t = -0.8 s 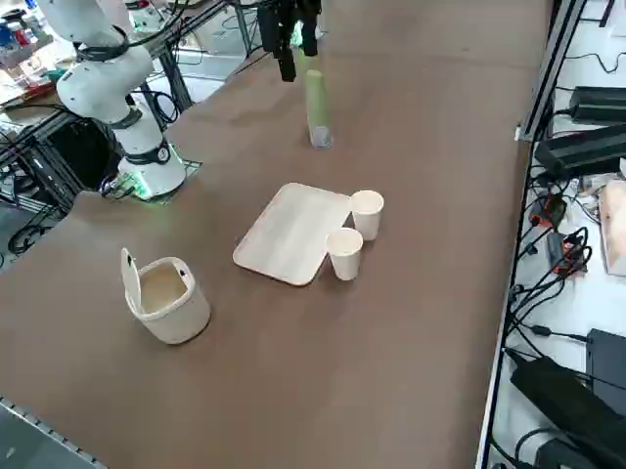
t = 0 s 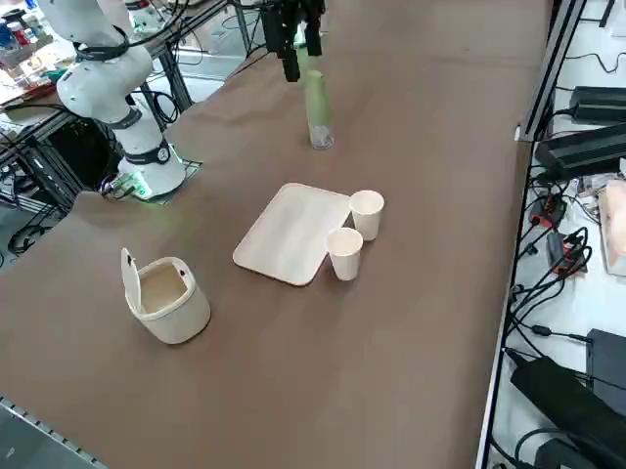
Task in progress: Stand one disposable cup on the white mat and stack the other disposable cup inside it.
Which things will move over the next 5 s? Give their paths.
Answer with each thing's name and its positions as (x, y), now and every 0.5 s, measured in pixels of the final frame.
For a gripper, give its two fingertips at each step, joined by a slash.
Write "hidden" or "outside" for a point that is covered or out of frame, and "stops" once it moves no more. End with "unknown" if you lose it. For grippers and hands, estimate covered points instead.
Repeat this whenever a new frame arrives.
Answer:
white paper cup: (367, 214) (367, 214) (367, 214) (367, 214) (365, 212) (361, 209) (358, 206) (336, 206) (308, 208) (299, 210) (296, 212)
gripper: (294, 82)/(317, 57) (336, 121)/(352, 96) (367, 175)/(378, 150) (368, 193)/(377, 170) (363, 207)/(371, 187) (365, 206)/(368, 198) (365, 197)/(365, 197) (336, 183)/(336, 183) (309, 194)/(310, 194) (296, 197)/(298, 195) (293, 203)/(304, 188)

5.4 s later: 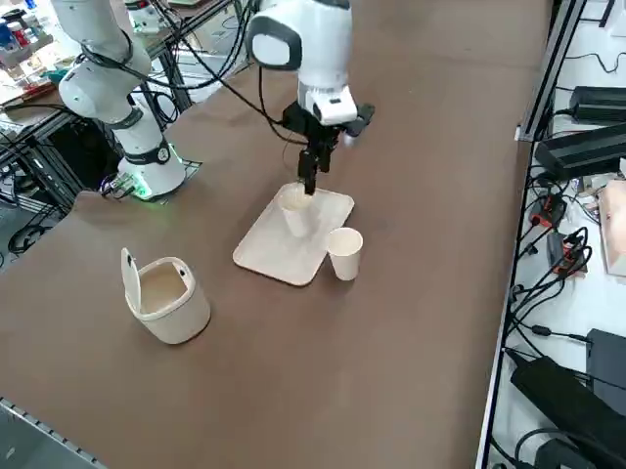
white paper cup: (344, 253) (344, 253) (344, 253) (337, 237) (327, 216) (317, 195) (306, 183) (294, 174) (291, 176) (291, 184) (295, 203)
gripper: (309, 194)/(324, 172) (333, 210)/(349, 187) (346, 239)/(360, 216) (345, 245)/(354, 230) (351, 237)/(351, 236) (329, 191)/(329, 191) (313, 157)/(313, 156) (300, 159)/(301, 158) (297, 164)/(297, 164) (296, 168)/(298, 167) (289, 173)/(303, 160)

